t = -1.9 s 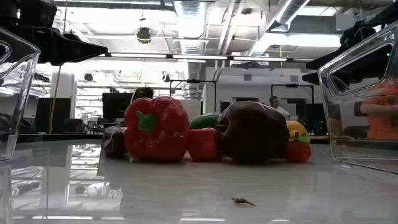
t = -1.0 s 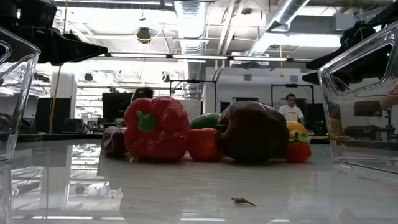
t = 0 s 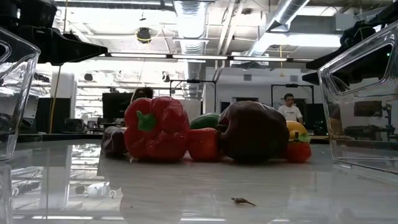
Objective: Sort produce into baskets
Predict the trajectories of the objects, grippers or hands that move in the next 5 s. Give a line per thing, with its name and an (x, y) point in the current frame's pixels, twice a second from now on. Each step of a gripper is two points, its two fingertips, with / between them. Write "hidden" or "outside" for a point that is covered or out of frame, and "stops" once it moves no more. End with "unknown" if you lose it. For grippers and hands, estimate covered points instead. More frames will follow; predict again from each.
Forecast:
robot's left gripper: (107, 52)/(100, 52) (107, 52)/(100, 52) (107, 52)/(100, 52) (107, 59)/(100, 44) (106, 59)/(100, 43) (100, 22)/outside (105, 31)/(98, 11) (103, 23)/(96, 3) (110, 39)/(107, 20) (127, 37)/(127, 19) (134, 32)/(134, 12)
robot's right gripper: (304, 69)/(301, 82) (304, 69)/(301, 82) (304, 69)/(301, 82) (304, 69)/(301, 82) (304, 46)/(300, 62) (291, 48)/(291, 66) (257, 92)/(259, 96) (239, 119)/(240, 118) (241, 140)/(243, 139) (246, 127)/(248, 129) (287, 15)/(272, 41)

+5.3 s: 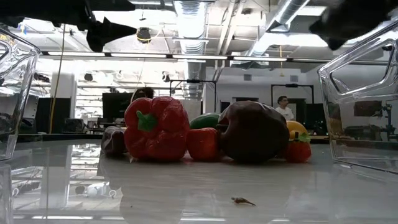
dark purple eggplant: (341, 24) (376, 54) (382, 132) (382, 132) (382, 132) (382, 132) (382, 132) (382, 132) (382, 132) (379, 132) (375, 132)
green bell pepper: (210, 128) (210, 128) (210, 128) (210, 128) (210, 128) (214, 130) (250, 93) (335, 69) (383, 76) hidden hidden
robot's left gripper: (137, 30)/(136, 9) (137, 29)/(137, 8) (137, 28)/(137, 8) (137, 34)/(139, 17) (137, 39)/(138, 23) (136, 40)/(138, 24) (137, 40)/(138, 23) (144, 44)/(146, 24) (173, 43)/(179, 30) (177, 42)/(182, 32) (182, 55)/(188, 42)
robot's right gripper: outside/(310, 32) (388, 21)/(349, 73) (313, 37)/(302, 65) (234, 79)/(237, 90) (198, 111)/(203, 109) (201, 127)/(207, 121) (230, 94)/(232, 95) (343, 21)/(320, 52) outside/(372, 80) outside (382, 49)/(343, 74)

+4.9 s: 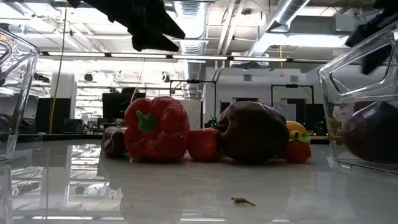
beige root vegetable: hidden hidden hidden hidden hidden hidden hidden hidden hidden (276, 72) (358, 34)
robot's left gripper: (179, 51)/(185, 39) (204, 90)/(212, 85) (219, 123)/(226, 124) (221, 133)/(229, 136) (221, 92)/(228, 94) (186, 74)/(194, 69) (181, 55)/(188, 45) (179, 58)/(186, 50) (176, 56)/(183, 48) (178, 51)/(185, 43) (180, 45)/(188, 36)
robot's right gripper: outside/(363, 75) (320, 71)/(308, 79) (291, 71)/(288, 78) (295, 74)/(291, 82) (295, 76)/(291, 83) (261, 80)/(263, 87) (218, 117)/(225, 117) (214, 142)/(220, 137) (221, 142)/(225, 138) (268, 66)/(263, 74) (371, 33)/(349, 54)

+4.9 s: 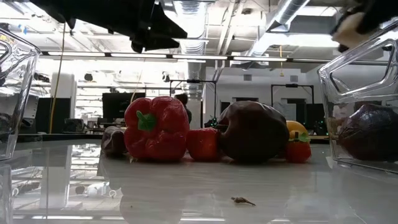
beige root vegetable: (353, 32) (376, 45) (380, 105) stops
robot's left gripper: (179, 45)/(187, 37) (180, 44)/(188, 35) (180, 44)/(188, 36) (180, 46)/(188, 38) (179, 49)/(186, 43) (179, 47)/(187, 41) (179, 48)/(186, 42) (179, 48)/(186, 42) (179, 48)/(186, 42) (178, 50)/(185, 44) (192, 20)/outside
robot's right gripper: (359, 32)/(339, 52) (389, 42)/(361, 68) (349, 41)/(329, 67) (270, 77)/(269, 88) (272, 112)/(264, 115) (270, 92)/(270, 103) (283, 120)/(281, 121) (289, 133)/(287, 133) (287, 139)/(285, 138) (292, 78)/(289, 85) (282, 6)/(277, 24)

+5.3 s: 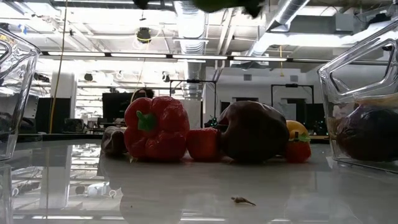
light green fruit: (218, 1) hidden (26, 6) hidden hidden hidden hidden hidden hidden hidden hidden
red chili pepper: hidden hidden hidden hidden hidden hidden hidden hidden (214, 98) (228, 79) (243, 61)
robot's left gripper: outside outside outside (124, 4)/outside (140, 60)/(136, 52) (191, 98)/(195, 91) (197, 137)/(206, 137) (196, 141)/(199, 143) (217, 95)/(219, 93) (244, 62)/(246, 61) (251, 49)/(254, 48)
robot's right gripper: outside/(207, 5) outside outside outside/(86, 4) (211, 14)/(210, 33) (268, 28)/(266, 42) (271, 38)/(270, 50) (271, 40)/(270, 52) (275, 43)/(271, 54) (258, 36)/(256, 48) (258, 31)/(255, 42)

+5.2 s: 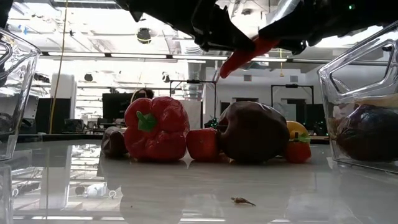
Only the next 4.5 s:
red chili pepper: (249, 54) (288, 34) (327, 14) hidden hidden hidden hidden hidden hidden hidden
red bell pepper: (157, 129) (157, 129) (157, 129) (157, 129) (157, 129) (157, 129) (157, 129) (156, 128) (155, 125) (145, 123)
small brown produce piece: (115, 141) (115, 141) (115, 141) (115, 141) (115, 141) (115, 141) (115, 141) (115, 141) (115, 141) (104, 141)
robot's left gripper: (252, 49)/(254, 47) (244, 56)/(251, 54) (214, 27)/(218, 19) (206, 40)/(212, 31) (216, 88)/(219, 78) (190, 81)/(181, 64) (165, 83)/(156, 76) (175, 100)/(179, 92) (177, 123)/(175, 130) (169, 114)/(165, 120)
robot's right gripper: (258, 34)/(256, 42) (258, 34)/(256, 42) outside/(321, 3) outside/(370, 36) outside/(327, 28) (304, 19)/(300, 34) (290, 26)/(288, 39) (293, 20)/(290, 35) stops

